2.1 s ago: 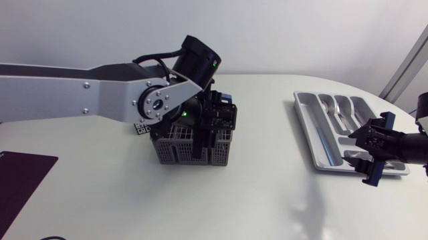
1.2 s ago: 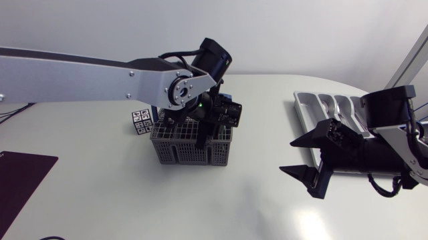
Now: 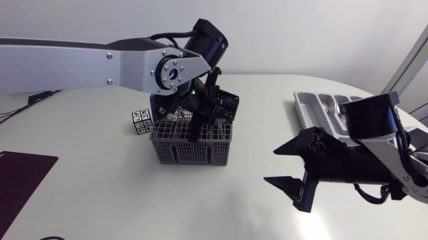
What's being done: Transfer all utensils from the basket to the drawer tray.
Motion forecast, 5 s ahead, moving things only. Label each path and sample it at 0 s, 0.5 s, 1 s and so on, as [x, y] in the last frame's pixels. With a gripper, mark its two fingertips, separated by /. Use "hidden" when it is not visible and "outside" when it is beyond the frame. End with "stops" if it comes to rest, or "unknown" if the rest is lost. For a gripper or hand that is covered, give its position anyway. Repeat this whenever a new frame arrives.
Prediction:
light green spoon: [220, 128] [221, 117] [223, 116] [224, 114] [233, 124] [245, 137] [246, 139] [246, 141] [262, 144] [296, 148] [323, 153]
robot's left gripper: [219, 114]/[219, 115] [220, 105]/[220, 105] [218, 97]/[218, 97] [216, 86]/[216, 86] [225, 111]/[226, 111] [235, 126]/[236, 126] [235, 127]/[235, 128] [235, 128]/[235, 128] [224, 102]/[225, 102] [207, 98]/[207, 98] [197, 112]/[198, 112]
robot's right gripper: [263, 182]/[274, 154] [263, 182]/[274, 153] [263, 187]/[274, 156] [263, 182]/[276, 151] [245, 165]/[264, 134] [239, 153]/[251, 135] [240, 143]/[246, 134] [242, 138]/[243, 136] [240, 151]/[241, 149] [282, 150]/[283, 149] [325, 161]/[325, 160]

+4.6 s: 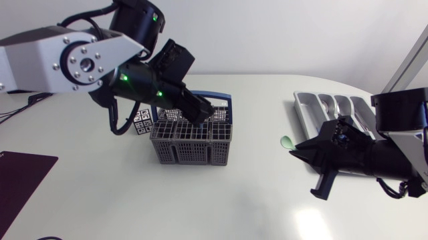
light green spoon: [302, 149] [329, 154] [355, 158] [376, 161] [375, 162] [375, 162] hidden [375, 162] [375, 162] hidden hidden
blue chopstick: [202, 129] [202, 129] [202, 129] [202, 129] [202, 129] [202, 129] [202, 129] [202, 129] [201, 122] [200, 108] [203, 106]
robot's left gripper: [205, 105]/[205, 105] [195, 112]/[195, 113] [191, 111]/[191, 111] [188, 112]/[188, 113] [195, 115]/[195, 115] [200, 117]/[200, 117] [204, 114]/[204, 114] [205, 112]/[205, 112] [205, 103]/[205, 103] [200, 82]/[201, 82] [205, 73]/[205, 74]
robot's right gripper: [290, 154]/[291, 152] [334, 160]/[335, 158] [362, 159]/[362, 158] [371, 163]/[371, 159] [372, 166]/[376, 148] [350, 170]/[359, 149] [332, 173]/[342, 149] [306, 180]/[315, 153] [286, 191]/[294, 163] [277, 190]/[286, 161] [250, 154]/[266, 128]

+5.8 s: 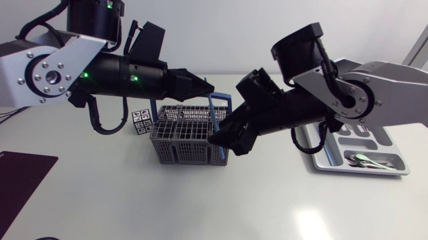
blue chopstick: [215, 119] [215, 119] [215, 121] [259, 114] [320, 110] [332, 123] [327, 134] [320, 141] stops
robot's left gripper: [214, 88]/[215, 88] [215, 88]/[215, 88] [211, 87]/[218, 88] [175, 51]/[195, 50] [145, 61]/[172, 67] [131, 84]/[157, 92] [117, 89]/[146, 99] [105, 94]/[136, 104] [97, 103]/[129, 115] [71, 111]/[107, 120] [59, 122]/[97, 130]
robot's right gripper: [206, 143]/[219, 127] [211, 138]/[214, 134] [212, 138]/[212, 137] [252, 137]/[252, 136] [320, 121]/[320, 121] [329, 134]/[330, 134] [319, 137]/[325, 137] [313, 135]/[336, 133] [317, 125]/[346, 118] [326, 131]/[361, 120] [340, 138]/[382, 129]

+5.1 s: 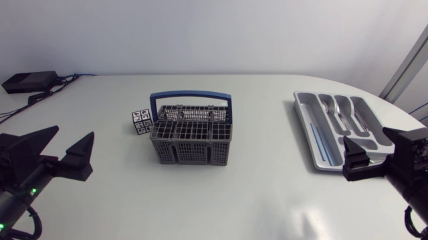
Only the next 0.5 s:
robot's left gripper: [58, 125]/[96, 133] [56, 142]/[94, 146]
robot's right gripper: [341, 139]/[383, 131] [340, 145]/[381, 142]

